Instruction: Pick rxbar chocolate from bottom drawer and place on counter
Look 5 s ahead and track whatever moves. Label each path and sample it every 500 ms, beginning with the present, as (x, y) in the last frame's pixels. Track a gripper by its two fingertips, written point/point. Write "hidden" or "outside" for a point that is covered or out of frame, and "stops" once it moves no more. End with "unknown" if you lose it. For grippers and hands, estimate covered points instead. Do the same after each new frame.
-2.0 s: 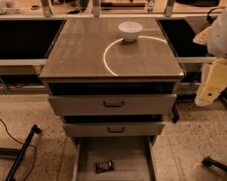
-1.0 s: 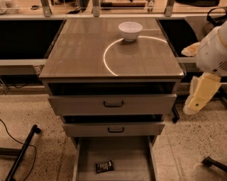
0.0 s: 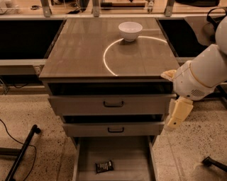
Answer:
robot gripper: (161, 75)/(167, 129) (151, 89)/(157, 140) (144, 97)/(150, 147) (139, 105)/(145, 153) (133, 115)/(140, 161) (126, 126)/(132, 169) (120, 134)/(124, 173) (119, 137)/(122, 174) (117, 140)/(119, 176) (113, 143)/(113, 178) (112, 144)/(112, 177)

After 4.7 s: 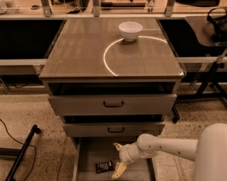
robot gripper: (113, 144)/(113, 178) (111, 144)/(112, 177) (109, 145)/(111, 177) (107, 146)/(109, 177) (105, 147)/(108, 177) (104, 149)/(107, 179) (103, 150)/(106, 179) (102, 152)/(105, 177) (101, 156)/(102, 173) (101, 160)/(102, 171) (102, 162)/(104, 173)

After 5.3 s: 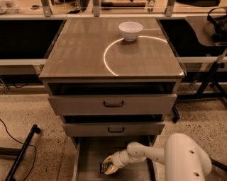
black rxbar chocolate bar: (109, 168) (113, 164) (117, 159) (118, 159) (118, 157) (120, 152) (121, 148) (124, 141) (128, 129) (132, 121) (135, 109)
robot gripper: (104, 163)/(105, 173) (107, 159)/(109, 170) (111, 154)/(114, 166) (111, 154)/(115, 166) (112, 152)/(116, 164) (113, 147)/(118, 160) (114, 144)/(119, 157) (116, 135)/(121, 149) (120, 122)/(125, 138) (123, 115)/(128, 130) (125, 102)/(130, 118)

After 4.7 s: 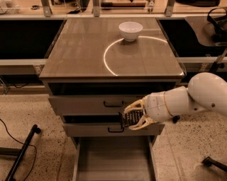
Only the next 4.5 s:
black rxbar chocolate bar: (134, 118) (136, 104) (136, 90) (135, 77) (134, 64) (128, 57) (122, 49) (115, 47) (111, 50) (109, 54)
robot gripper: (124, 112)/(129, 128) (126, 97)/(131, 112) (126, 82)/(130, 98) (125, 69)/(129, 84) (124, 55)/(128, 71) (120, 49)/(122, 62) (115, 42)/(116, 53) (109, 41)/(109, 51) (108, 35)/(105, 51) (109, 30)/(104, 53)

